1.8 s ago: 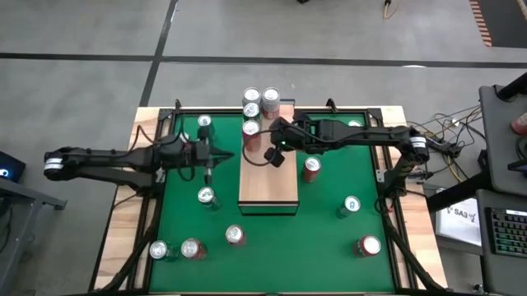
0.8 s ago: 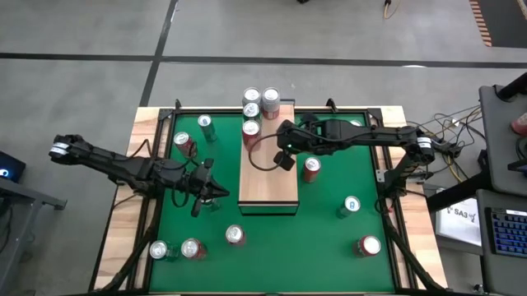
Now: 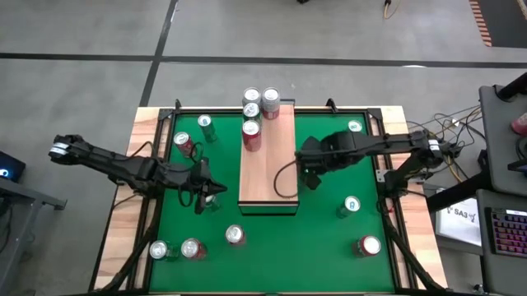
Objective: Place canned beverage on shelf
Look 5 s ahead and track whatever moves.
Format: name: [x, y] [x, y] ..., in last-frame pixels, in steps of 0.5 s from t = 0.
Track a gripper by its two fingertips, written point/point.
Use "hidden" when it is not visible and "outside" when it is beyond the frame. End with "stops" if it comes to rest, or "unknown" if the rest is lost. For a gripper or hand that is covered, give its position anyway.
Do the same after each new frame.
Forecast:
slim silver and blue can: [348, 207] hidden hidden hidden hidden hidden hidden hidden [310, 173] [278, 168] [269, 168]
robot's left gripper: [227, 189]/[227, 189] [228, 186]/[228, 186] [230, 186]/[230, 186] [231, 186]/[231, 186] [231, 186]/[231, 186] [231, 186]/[231, 186] [231, 186]/[231, 186] [231, 186]/[231, 186] [233, 184]/[233, 184] [235, 179]/[234, 187] [240, 169]/[240, 190]
robot's right gripper: [318, 162]/[318, 162] [317, 179]/[317, 179] [328, 204]/[328, 204] [344, 199]/[344, 199] [351, 203]/[357, 201] [348, 207]/[366, 200] [344, 210]/[361, 204] [341, 207]/[353, 203] [314, 164]/[325, 157] [278, 180]/[286, 168] [266, 178]/[274, 167]

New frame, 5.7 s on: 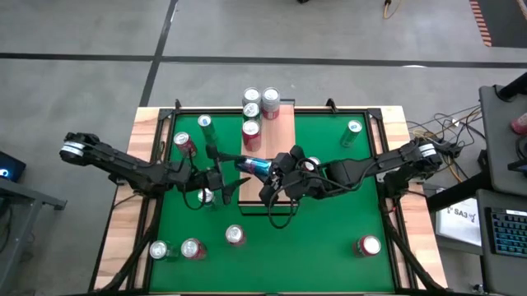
slim silver and blue can: [257, 167] [256, 170] [257, 172] [257, 172] [254, 175] [253, 178] [249, 182] [227, 180] [225, 179] [227, 178] [230, 171]
robot's left gripper: [246, 158]/[251, 177] [251, 159]/[255, 176] [253, 161]/[257, 175] [254, 163]/[257, 177] [253, 167]/[255, 182] [253, 171]/[254, 186] [252, 174]/[252, 190] [229, 173]/[227, 189] stops
robot's right gripper: [257, 173]/[265, 162] [256, 175]/[264, 164] [256, 176]/[264, 165] [254, 177]/[264, 163] [248, 177]/[259, 158] [241, 178]/[251, 155] [245, 188]/[253, 161] [249, 200]/[255, 173] [222, 193]/[228, 167] [221, 182]/[226, 164] [223, 178]/[227, 164]

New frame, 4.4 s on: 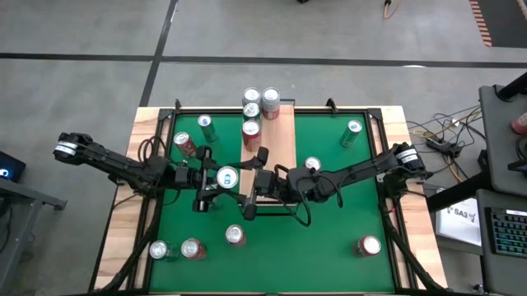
slim silver and blue can: [227, 178] [229, 172] [235, 164] [246, 160] [256, 156] [265, 154] [263, 157] stops
robot's left gripper: [230, 172]/[228, 189] [231, 172]/[229, 192] [233, 168]/[232, 190] [215, 158]/[216, 180] [208, 149]/[212, 171] [208, 149]/[212, 171] [206, 148]/[211, 170] [207, 148]/[211, 170] [207, 149]/[212, 170] [214, 152]/[217, 174] [219, 157]/[222, 178]
robot's right gripper: [221, 185]/[227, 163] [222, 179]/[226, 165] [229, 167]/[234, 153] [248, 153]/[256, 142] [256, 159]/[264, 150] [259, 156]/[268, 149] [257, 160]/[266, 152] [257, 161]/[265, 152] [255, 162]/[268, 150] [259, 156]/[273, 144] [273, 146]/[283, 137]

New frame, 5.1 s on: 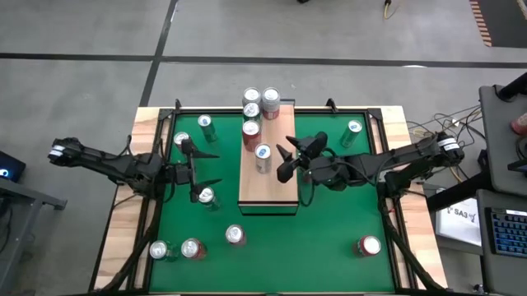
slim silver and blue can: [263, 158] [263, 158] [262, 158] [259, 159] [257, 160] [254, 160] [254, 160] [254, 160] [253, 158] [253, 156] [253, 153]
robot's right gripper: [277, 145]/[285, 138] [275, 147]/[275, 147] [270, 150]/[270, 150] [268, 151]/[268, 151] [263, 152]/[264, 151] [270, 159]/[270, 159] [262, 175]/[262, 175] [256, 170]/[257, 169] [257, 163]/[257, 163] [255, 166]/[255, 166] [252, 162]/[252, 162]

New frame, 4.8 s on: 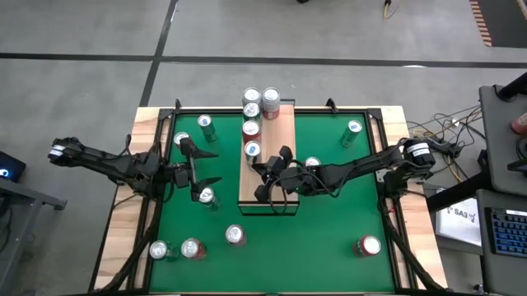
robot's left gripper: [219, 157]/[222, 177] [219, 157]/[222, 177] [231, 165]/[232, 184] [242, 164]/[242, 164] [245, 158]/[245, 158] [244, 156]/[244, 156] [244, 155]/[244, 155] [240, 156]/[240, 156] [234, 168]/[234, 168] [234, 176]/[234, 176] [232, 174]/[232, 174]
robot's right gripper: [252, 165]/[252, 165] [255, 167]/[255, 166] [264, 153]/[264, 153] [264, 150]/[264, 150] [264, 148]/[264, 148] [261, 150]/[261, 150] [259, 155]/[259, 155] [265, 155]/[265, 155] [277, 152]/[277, 152] [280, 161]/[280, 161] [295, 175]/[295, 175]

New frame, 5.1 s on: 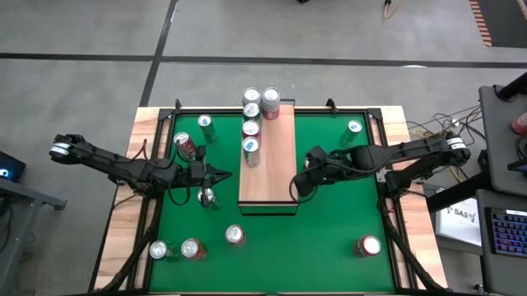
robot's left gripper: [232, 174]/[232, 174] [231, 172]/[231, 172] [231, 171]/[231, 171] [230, 169]/[230, 169] [230, 169]/[230, 169] [231, 169]/[231, 169] [231, 169]/[231, 169] [225, 165]/[225, 165] [195, 154]/[195, 154] [188, 155]/[188, 155] [188, 155]/[188, 155]
robot's right gripper: [301, 177]/[301, 177] [323, 207]/[323, 207] [353, 234]/[353, 234] [379, 238]/[380, 238] [380, 252]/[380, 252] [368, 259]/[384, 255] [364, 257]/[387, 254] [362, 249]/[385, 246] [361, 250]/[383, 248] [360, 248]/[382, 248] [363, 247]/[386, 246]

